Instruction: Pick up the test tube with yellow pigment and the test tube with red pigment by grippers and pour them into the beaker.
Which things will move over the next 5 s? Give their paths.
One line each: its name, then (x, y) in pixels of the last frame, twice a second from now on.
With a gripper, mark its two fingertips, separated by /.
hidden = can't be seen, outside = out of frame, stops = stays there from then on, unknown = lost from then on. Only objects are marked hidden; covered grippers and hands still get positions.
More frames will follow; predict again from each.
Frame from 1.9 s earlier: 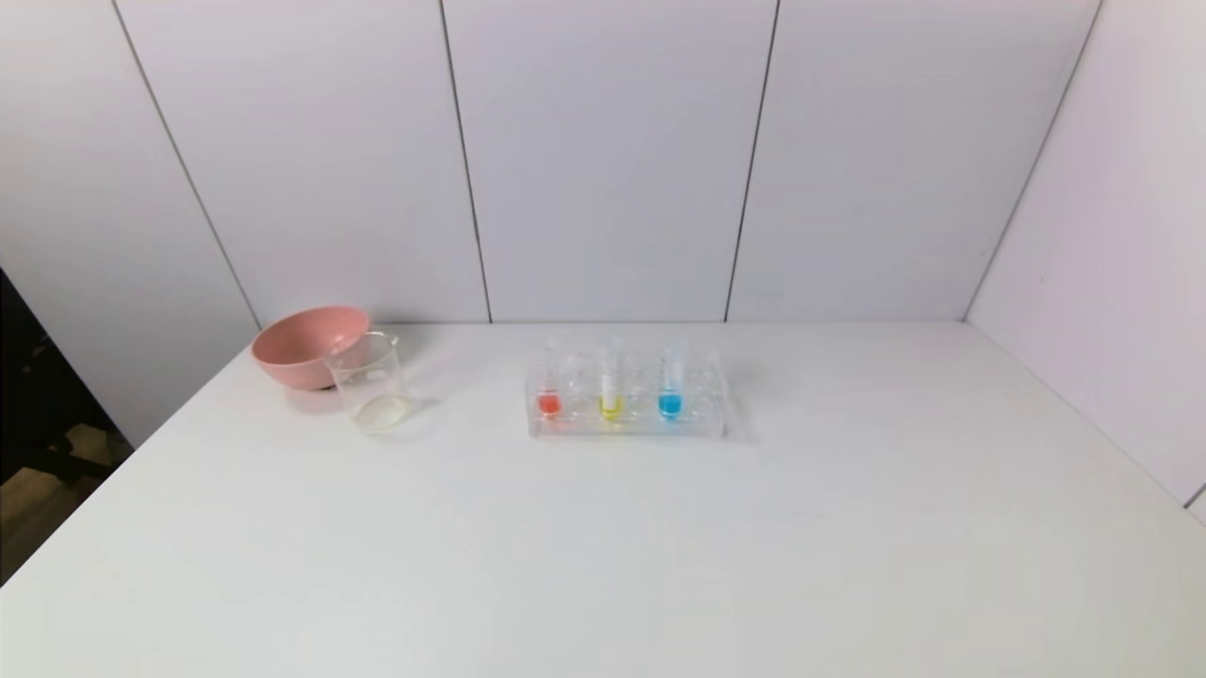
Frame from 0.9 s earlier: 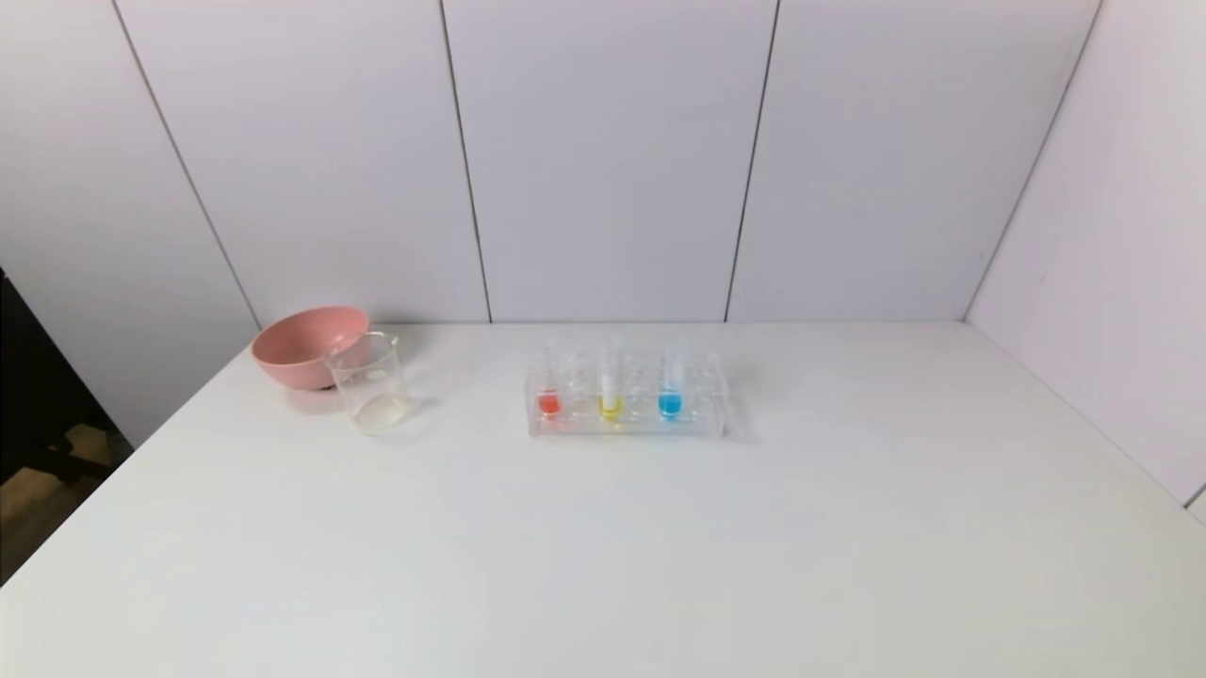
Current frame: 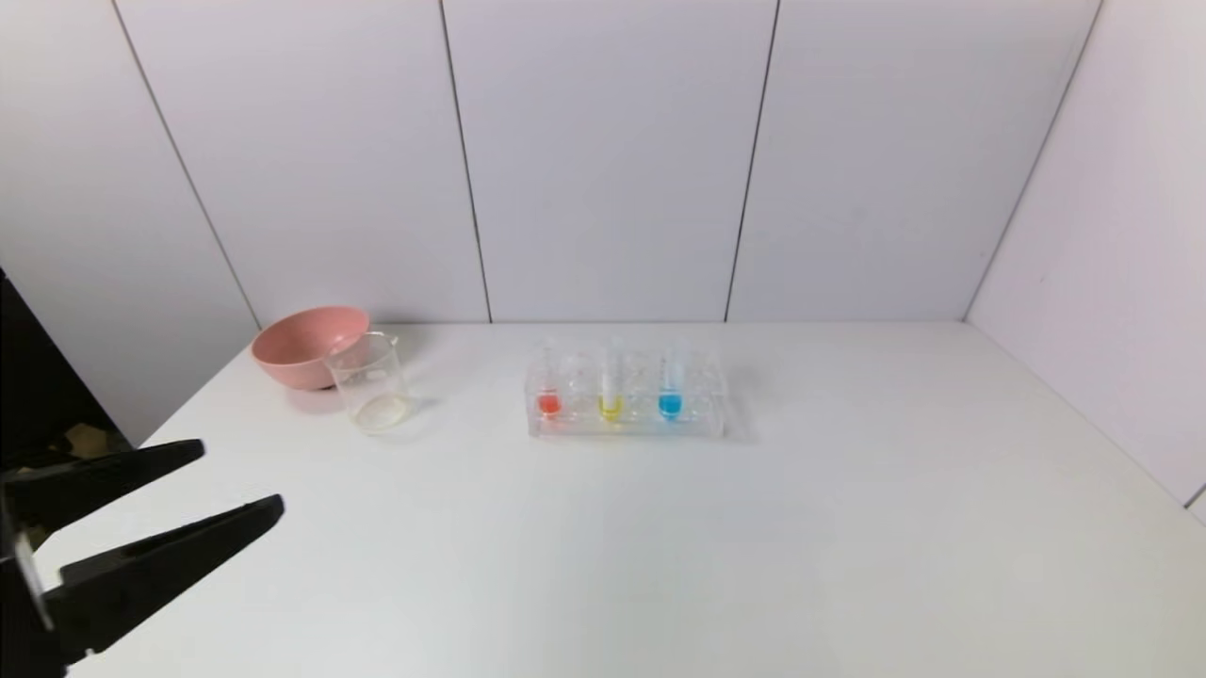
test tube with red pigment: (548, 380) (548, 380) (548, 380) hidden hidden hidden hidden hidden hidden (473, 309) (310, 331)
robot's left gripper: (206, 449)/(276, 491) (375, 402)/(474, 415) (449, 389)/(546, 390) (496, 383)/(584, 386) (495, 358)/(578, 361) (502, 359)/(582, 361) (525, 361)/(562, 362) (537, 341)/(555, 342) (532, 285)/(552, 286) (465, 276)/(485, 278) (255, 305)/(270, 307)

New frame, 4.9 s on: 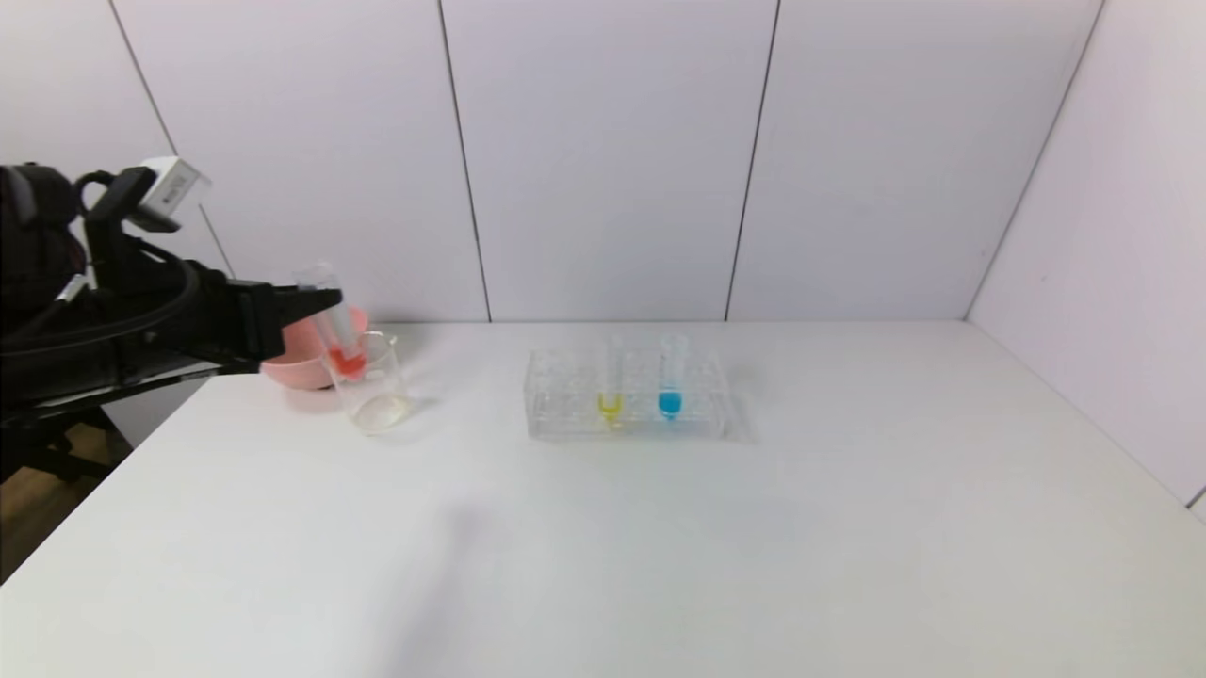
test tube with red pigment: (335, 322) (240, 357) (250, 352) (267, 345) (272, 341) (266, 342) (271, 341) (279, 340) stops
robot's left gripper: (307, 293)/(324, 294) (213, 333)/(226, 339) (242, 316)/(253, 322) (274, 323)/(285, 332) (268, 301)/(279, 312) (277, 316)/(285, 330) (285, 310)/(291, 325) (303, 317)/(307, 333) (303, 319)/(306, 336) (310, 322)/(312, 339) (297, 324)/(298, 342)

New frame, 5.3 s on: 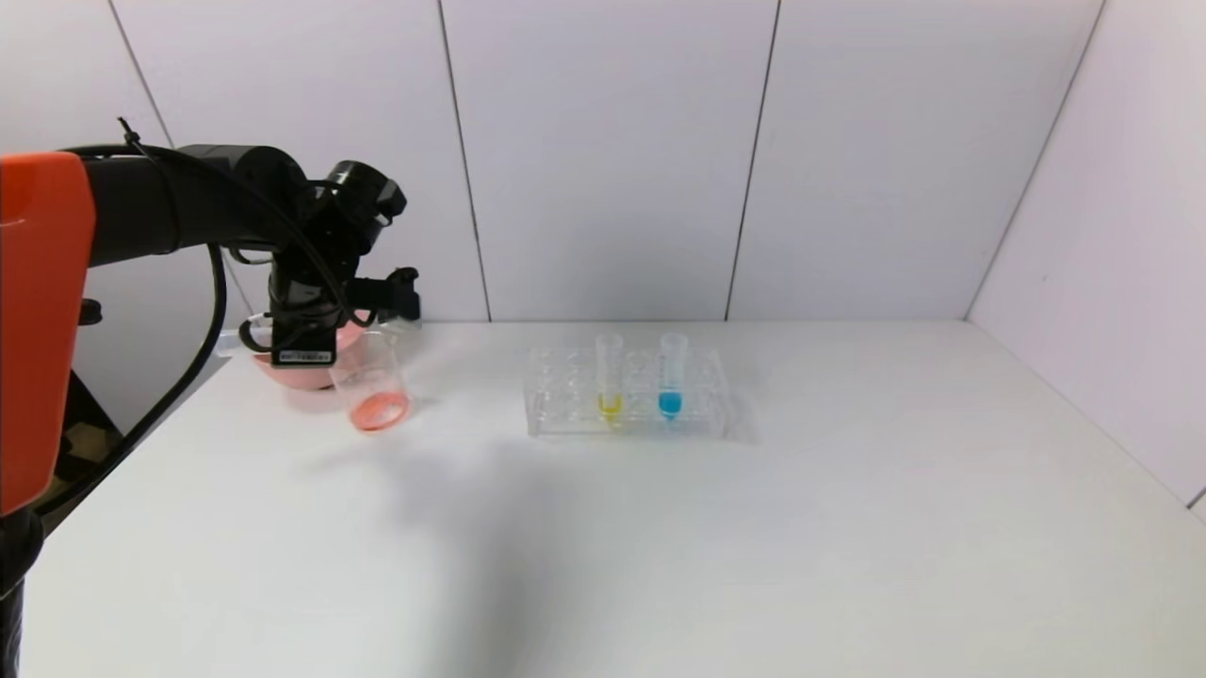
test tube with red pigment: (281, 339) (277, 335) (314, 322) (309, 304) (289, 285) (270, 269) (286, 292) (299, 315) (303, 336) (307, 352) (307, 352)
robot's left gripper: (296, 325)/(296, 343) (297, 321)/(297, 339) (320, 298)/(327, 314) (320, 263)/(338, 269) (253, 238)/(275, 237) (249, 240)/(269, 238) (281, 277)/(298, 274) (285, 285)/(307, 282) (258, 290)/(328, 282) (225, 273)/(312, 265) (260, 317)/(332, 325)

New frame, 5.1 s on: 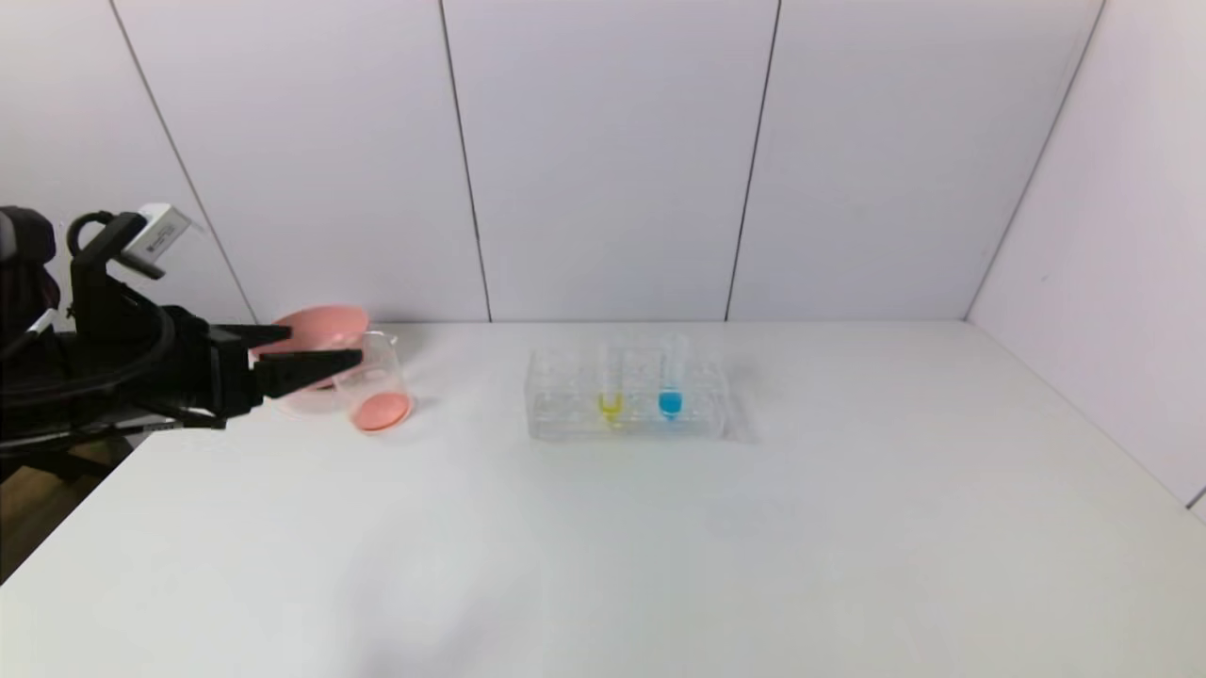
robot's left gripper: (280, 331)/(344, 349) (442, 421)/(487, 496) (546, 424)/(647, 473) (581, 386)/(681, 403) (587, 373)/(671, 384) (586, 358)/(667, 365) (592, 353)/(664, 357) (614, 356)/(633, 356) (617, 345)/(635, 346) (617, 307)/(636, 308) (610, 284)/(630, 285)

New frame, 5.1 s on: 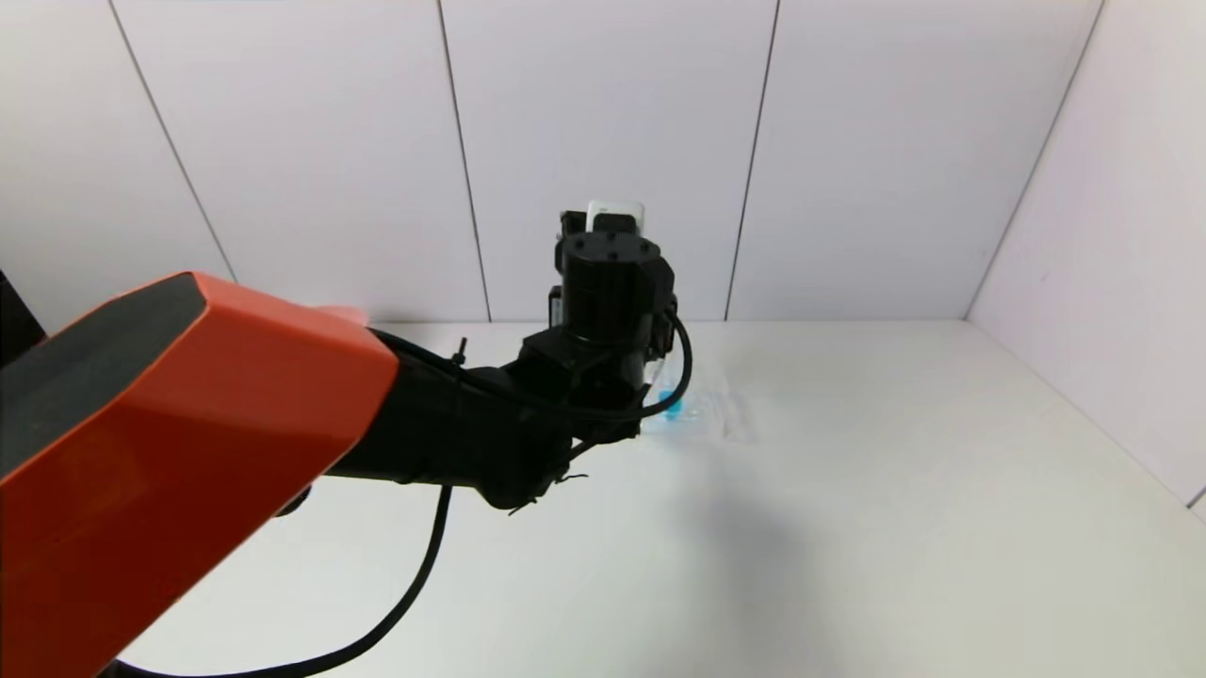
test tube with yellow pigment: hidden (516, 318) (374, 331) (223, 344) (223, 341) (261, 334) (276, 337) stops
robot's left gripper: (609, 282)/(629, 283) (521, 284)/(540, 288) (324, 308)/(340, 312) (175, 325)/(192, 329) (205, 304)/(219, 308) (265, 295)/(275, 300) (279, 302)/(289, 310) (286, 323)/(294, 335) (302, 328)/(309, 342) (303, 313)/(310, 328) (300, 313)/(305, 330)

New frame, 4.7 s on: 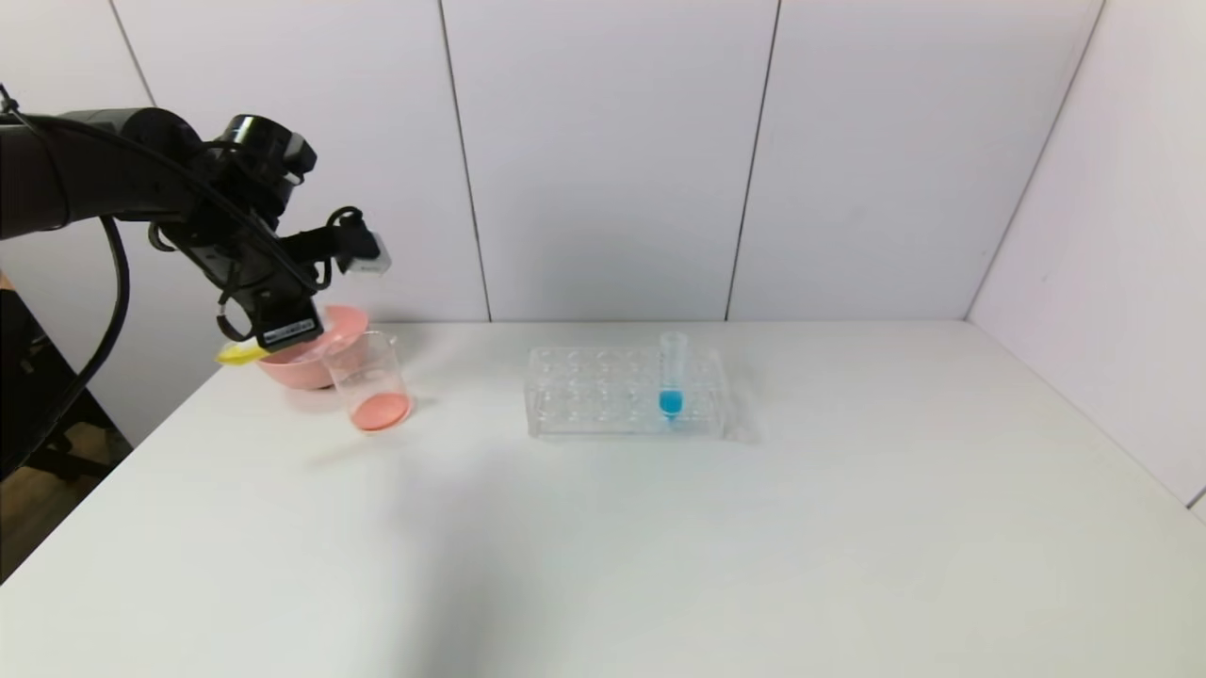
test tube with yellow pigment: (277, 343) (279, 347) (275, 352) (269, 346) (273, 342) (305, 333) (285, 338) (251, 346) (222, 290) (268, 279) (300, 296)
robot's left gripper: (300, 313)/(306, 329) (303, 317)/(308, 334) (302, 326)/(306, 343) (298, 327)/(301, 345) (306, 326)/(308, 344) (328, 307)/(336, 323) (301, 274)/(320, 279) (233, 327)/(256, 326) (188, 269)/(209, 264) (242, 257)/(259, 252) (277, 279)/(295, 275)

